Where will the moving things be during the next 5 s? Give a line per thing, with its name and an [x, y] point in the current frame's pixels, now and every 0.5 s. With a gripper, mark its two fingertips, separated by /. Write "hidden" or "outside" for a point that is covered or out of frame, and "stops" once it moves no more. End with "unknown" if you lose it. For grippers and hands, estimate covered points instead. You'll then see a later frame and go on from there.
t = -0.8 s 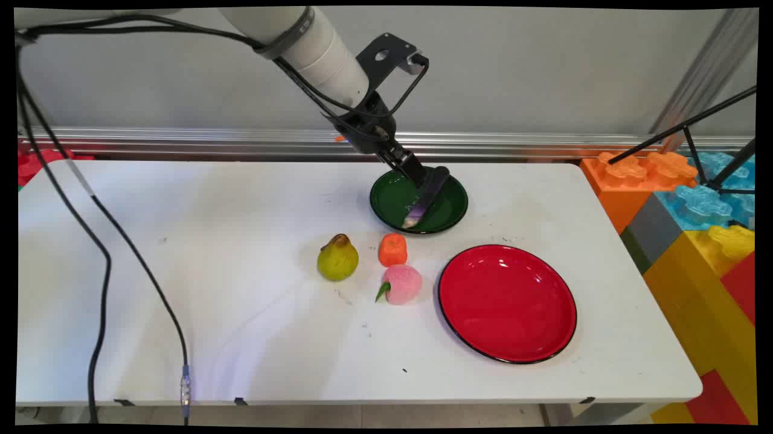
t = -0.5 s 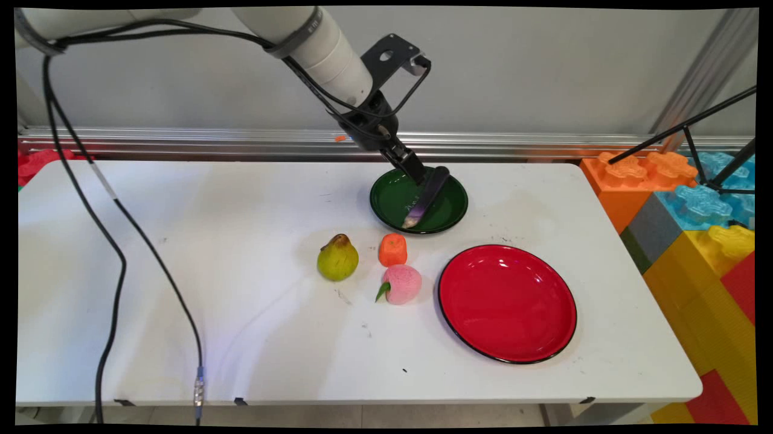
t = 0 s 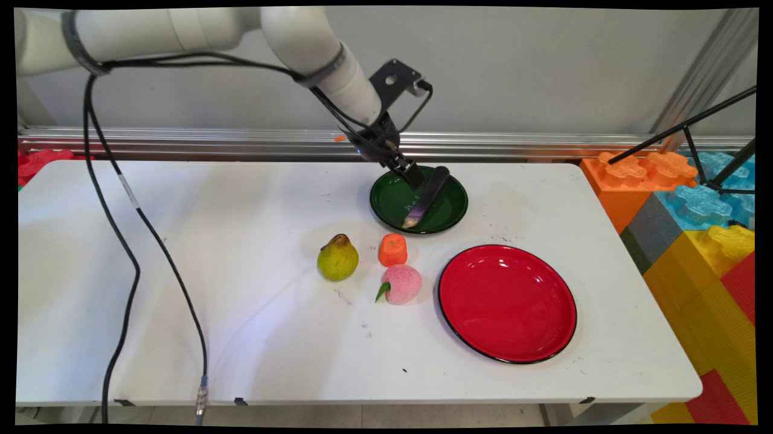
purple eggplant: [426, 198] [426, 198] [426, 198] [427, 198] [428, 198] [432, 191] [443, 176] [454, 178] [449, 205] [409, 243] [370, 280]
black robot gripper: [424, 182]/[413, 186] [435, 187]/[417, 183] [445, 192]/[421, 181] [451, 195]/[425, 181] [447, 191]/[432, 183] [451, 182]/[435, 174] [463, 165]/[446, 156] [477, 166]/[458, 156] [478, 198]/[457, 184] [439, 241]/[423, 223] [400, 284]/[389, 262]

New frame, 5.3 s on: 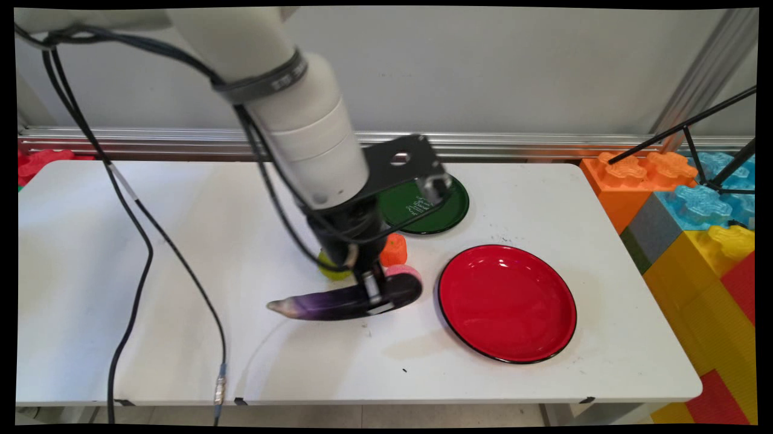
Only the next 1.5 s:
purple eggplant: [349, 300] [331, 304] [312, 308] [295, 312]
black robot gripper: [379, 307]/[371, 283] [355, 314]/[350, 290] [331, 321]/[329, 296] [309, 327]/[309, 303]

